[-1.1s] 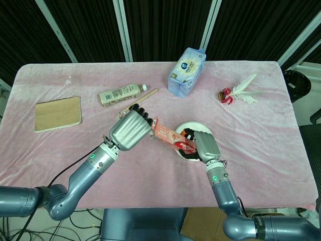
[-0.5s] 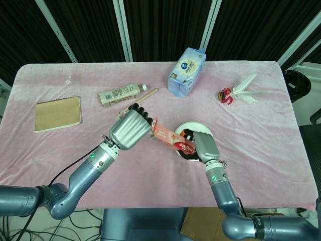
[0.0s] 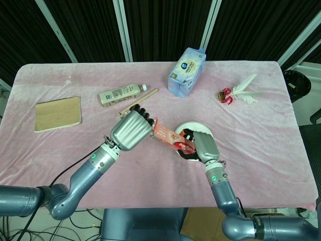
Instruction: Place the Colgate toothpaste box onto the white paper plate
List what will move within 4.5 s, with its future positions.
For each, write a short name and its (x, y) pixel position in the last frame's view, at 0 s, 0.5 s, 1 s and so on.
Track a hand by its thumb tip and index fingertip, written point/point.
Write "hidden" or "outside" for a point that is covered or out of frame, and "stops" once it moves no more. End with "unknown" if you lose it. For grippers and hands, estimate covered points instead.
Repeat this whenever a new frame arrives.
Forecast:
Colgate toothpaste box: (174, 139) (169, 136) (167, 131) (181, 123) (189, 122) (198, 128) (206, 138) (199, 142) stops
left robot hand: (147, 132)/(153, 126) (153, 131)/(162, 124) (161, 131)/(171, 118) (163, 135)/(188, 111) (144, 141)/(168, 115) (104, 150)/(118, 119) (74, 161)/(79, 127) (69, 161)/(71, 126) (68, 168)/(70, 133) (58, 183)/(61, 148)
right robot hand: (178, 150)/(180, 134) (175, 148)/(178, 132) (173, 146)/(177, 129) (180, 135)/(188, 120) (188, 133)/(196, 118) (200, 139)/(206, 125) (210, 149)/(213, 135) (206, 152)/(207, 134) (208, 155)/(213, 125) (253, 181)/(255, 147)

